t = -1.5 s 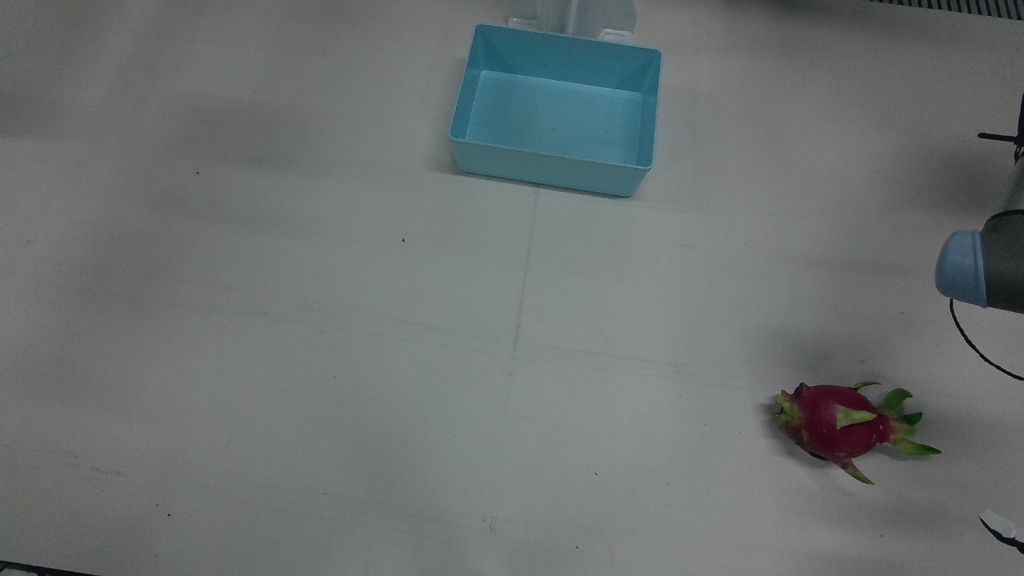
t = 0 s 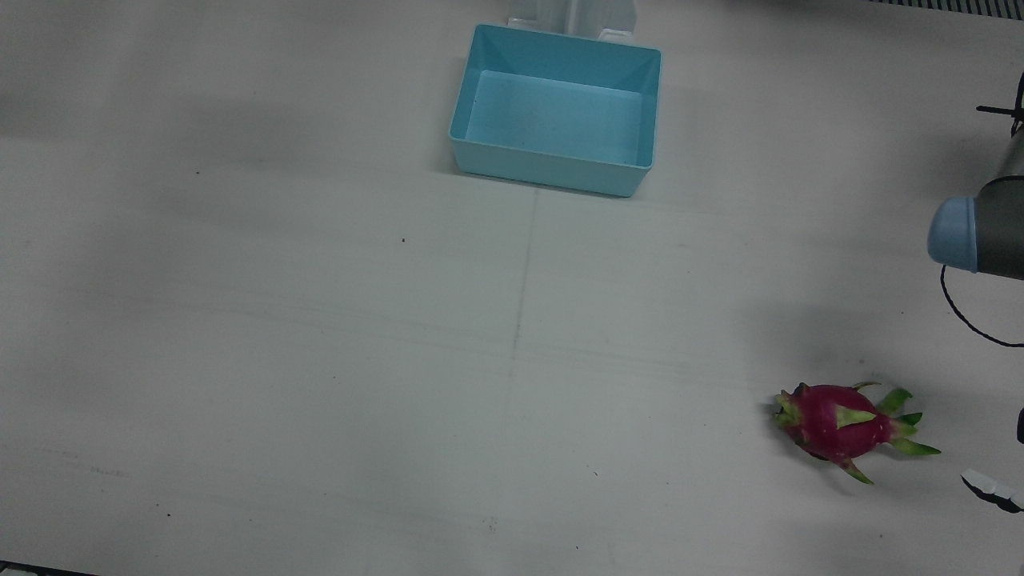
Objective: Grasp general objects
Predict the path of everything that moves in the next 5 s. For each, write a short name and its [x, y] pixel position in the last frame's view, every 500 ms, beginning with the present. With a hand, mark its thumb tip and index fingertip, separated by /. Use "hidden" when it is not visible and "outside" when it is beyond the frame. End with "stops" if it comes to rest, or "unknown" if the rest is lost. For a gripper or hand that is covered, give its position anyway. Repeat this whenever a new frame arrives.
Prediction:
pink dragon fruit with green leaves: [845, 424] [845, 424] [845, 424] [845, 424] [845, 424] [845, 424] [845, 424] [845, 422] [848, 421] [819, 393] [767, 346]
white five-fingered robot hand: [962, 475]/[1022, 574] [980, 420]/[1022, 574] [958, 390]/[994, 574] [920, 389]/[953, 565] [882, 390]/[912, 553] [857, 389]/[874, 538] [849, 386]/[844, 520] [842, 383]/[820, 511] [848, 389]/[828, 495] [823, 370]/[795, 456] [775, 331]/[731, 402]

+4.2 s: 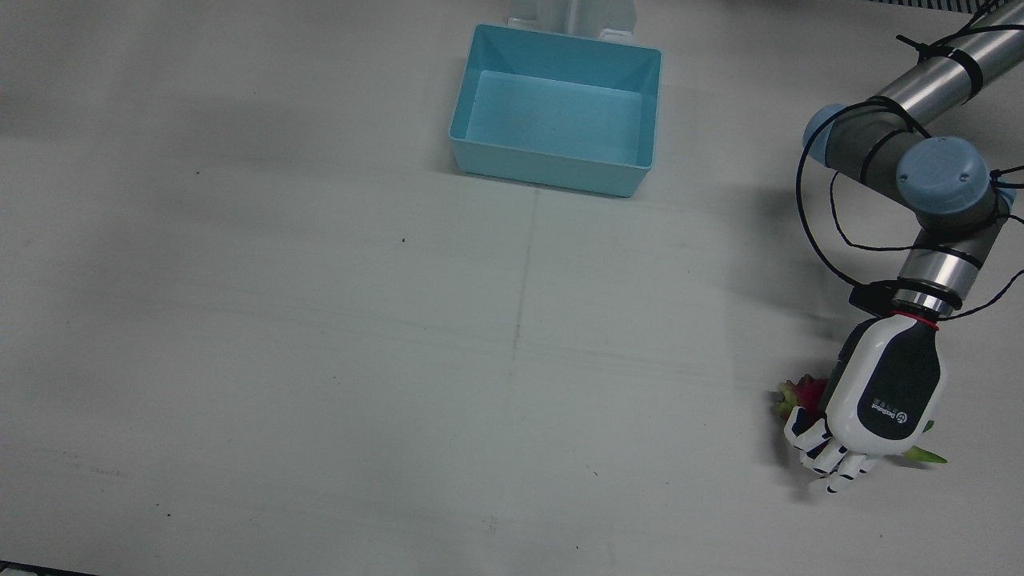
pink dragon fruit with green leaves: [850, 421] [798, 374] [746, 327] [671, 256] [551, 134] [545, 88] [541, 60] [543, 74] [545, 87] [546, 96] [546, 96]
white five-fingered robot hand: [851, 392]/[832, 488] [803, 354]/[769, 434] [755, 316]/[705, 380] [682, 251]/[618, 295] [562, 129]/[486, 145] [557, 89]/[484, 91] [554, 67]/[483, 55] [556, 82]/[482, 58] [557, 96]/[481, 61] [599, 156]/[515, 125] [710, 294]/[611, 296]

